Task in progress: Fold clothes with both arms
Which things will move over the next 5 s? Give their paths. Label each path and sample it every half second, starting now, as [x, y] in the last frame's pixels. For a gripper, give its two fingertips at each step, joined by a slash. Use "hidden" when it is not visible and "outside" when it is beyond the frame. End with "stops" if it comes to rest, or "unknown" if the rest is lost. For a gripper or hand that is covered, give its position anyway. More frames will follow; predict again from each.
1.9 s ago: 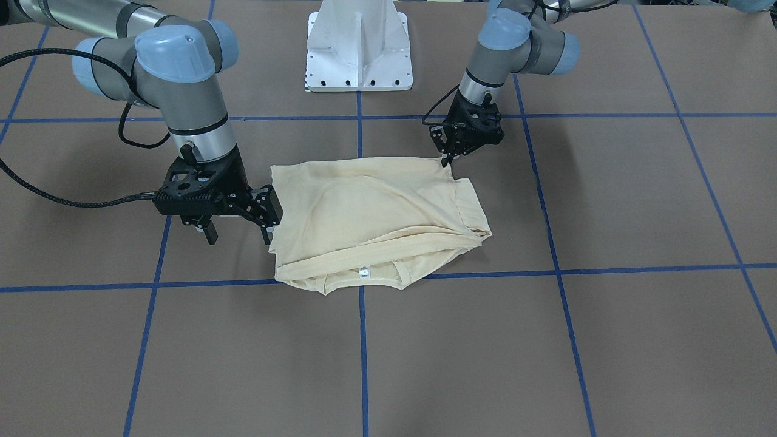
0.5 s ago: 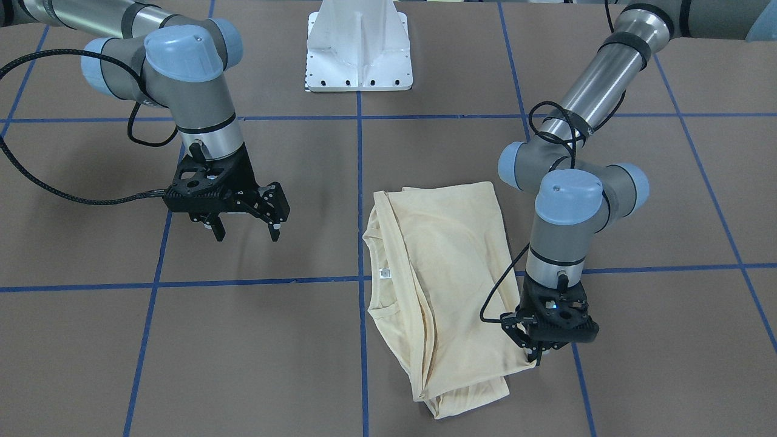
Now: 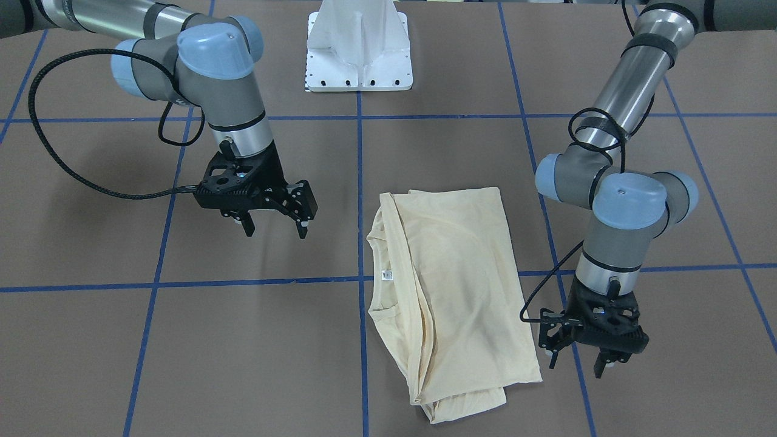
cream T-shirt: [450, 300] [450, 300] [450, 300] [450, 300] [450, 300] [449, 299] [426, 284] [404, 269] [392, 260] [387, 254] [385, 252]
robot's left gripper: [591, 374]/[553, 366] [617, 347]/[562, 333] [615, 344]/[561, 331] [615, 344]/[561, 330] stops
robot's right gripper: [304, 237]/[255, 235] [363, 254]/[323, 244] [376, 248]/[349, 240] [377, 246]/[357, 240] [381, 239]/[363, 235] [379, 236]/[370, 233] [377, 235]/[376, 235] [327, 214]/[326, 214] [317, 180]/[316, 180] [315, 183]/[313, 183] [324, 216]/[294, 213]

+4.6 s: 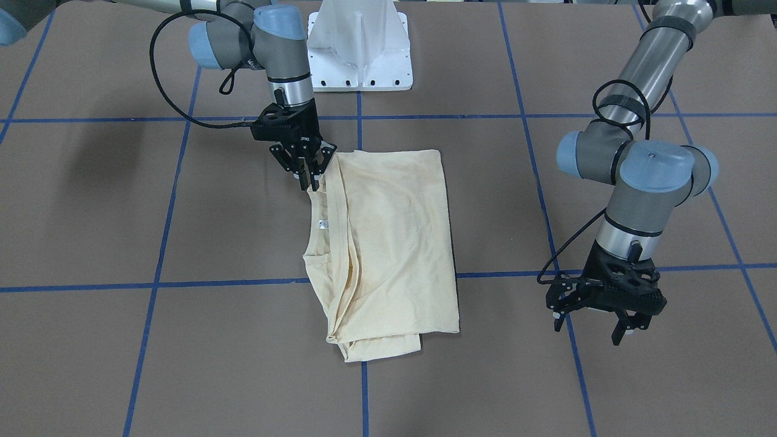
robot's right gripper: [315, 191]/[306, 191] [338, 228]/[295, 222] [360, 268]/[315, 261] [372, 270]/[332, 265] [361, 266]/[347, 264] [348, 262]/[348, 262] [306, 264]/[306, 264] [304, 267]/[297, 267] [329, 229]/[309, 227] [355, 186]/[327, 180] [359, 194]/[324, 185]

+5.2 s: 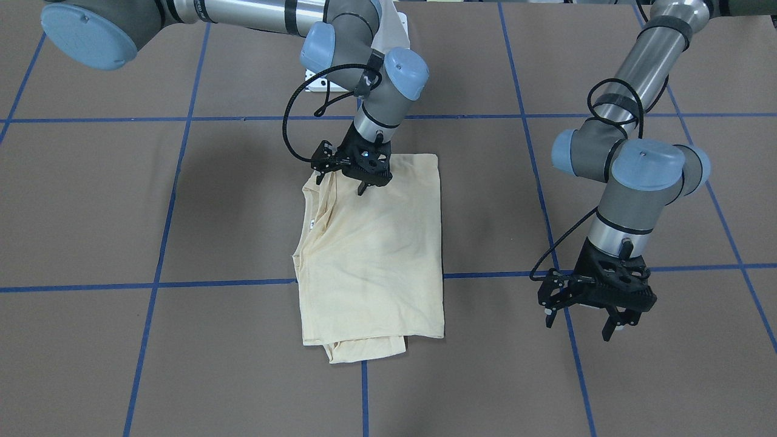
robot's right gripper: [356, 193]/[319, 183] [341, 188]/[303, 179] [336, 187]/[297, 178] [315, 187]/[276, 179] [286, 176]/[244, 169] [333, 185]/[293, 182] [335, 201]/[316, 199] [331, 201]/[322, 200] [337, 205]/[325, 203] [332, 205]/[330, 205] [316, 196]/[316, 196]

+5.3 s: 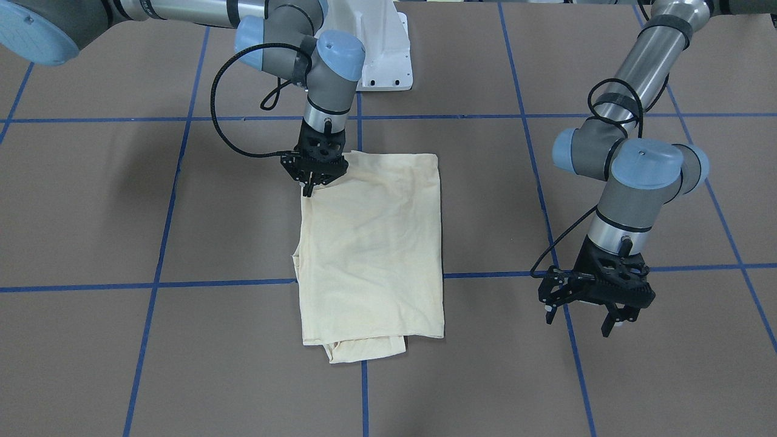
robot's left gripper: [601, 334]/[549, 322] [591, 327]/[540, 313] [544, 259]/[498, 243] [464, 190]/[427, 179] [445, 170]/[419, 167] [441, 169]/[422, 170] [438, 166]/[419, 167] [428, 166]/[426, 166] stops
robot's right gripper: [307, 195]/[305, 195] [317, 198]/[294, 195] [302, 176]/[256, 173] [285, 167]/[239, 167] [285, 167]/[239, 167] [287, 167]/[241, 167] [287, 166]/[242, 167] [288, 166]/[243, 166] [304, 170]/[264, 166] [332, 189]/[305, 181] [337, 182]/[313, 174]

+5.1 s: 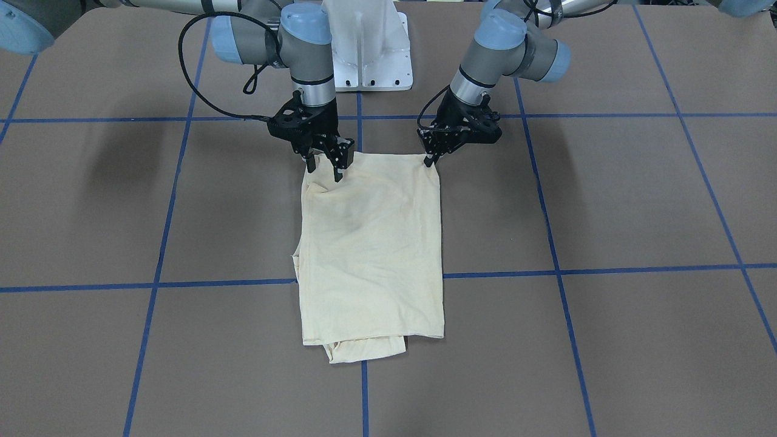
cream T-shirt: [371, 255] [371, 255] [371, 255] [371, 255] [371, 255] [371, 253] [365, 228] [360, 204] stops
robot's left gripper: [428, 166]/[427, 166] [429, 168]/[428, 168] [428, 168]/[427, 168] [429, 168]/[427, 168] [428, 168]/[427, 168] [427, 168]/[426, 168] [422, 158]/[420, 158] [406, 120]/[405, 120] [396, 77]/[395, 77] [402, 105]/[401, 105] [414, 159]/[413, 159]
robot's right gripper: [338, 181]/[313, 172] [340, 174]/[317, 166] [341, 172]/[320, 163] [343, 171]/[324, 164] [342, 172]/[331, 167] [339, 172]/[337, 171] [336, 169]/[335, 168] [327, 119]/[325, 118] [322, 88]/[320, 87] [318, 132]/[316, 131] [316, 178]/[314, 177]

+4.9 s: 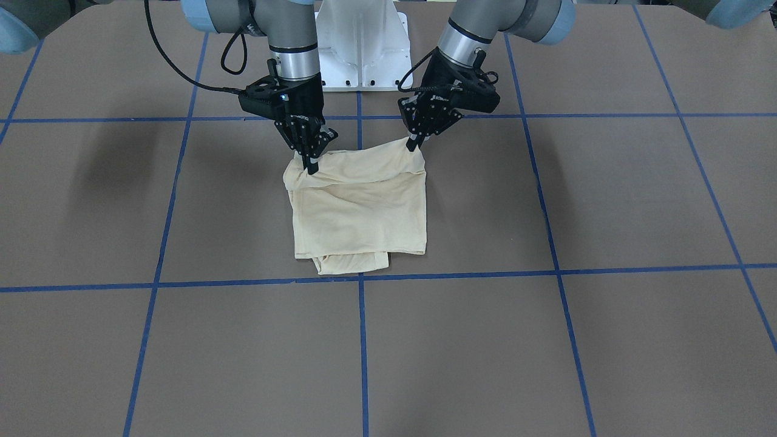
cream T-shirt: [358, 208] [361, 219] [362, 222] stops
robot's left gripper: [411, 150]/[410, 150] [426, 205]/[425, 205] [426, 230]/[424, 230] [430, 236]/[429, 236] [466, 245]/[434, 244] [511, 250]/[463, 242] [623, 252]/[567, 239] [773, 231]/[709, 217] outside outside outside
robot's right gripper: [313, 173]/[311, 172] [329, 200]/[327, 200] [325, 226]/[323, 225] [316, 242]/[312, 240] [320, 250]/[290, 240] [344, 237]/[299, 227] [242, 246]/[187, 238] [24, 233]/outside outside outside outside

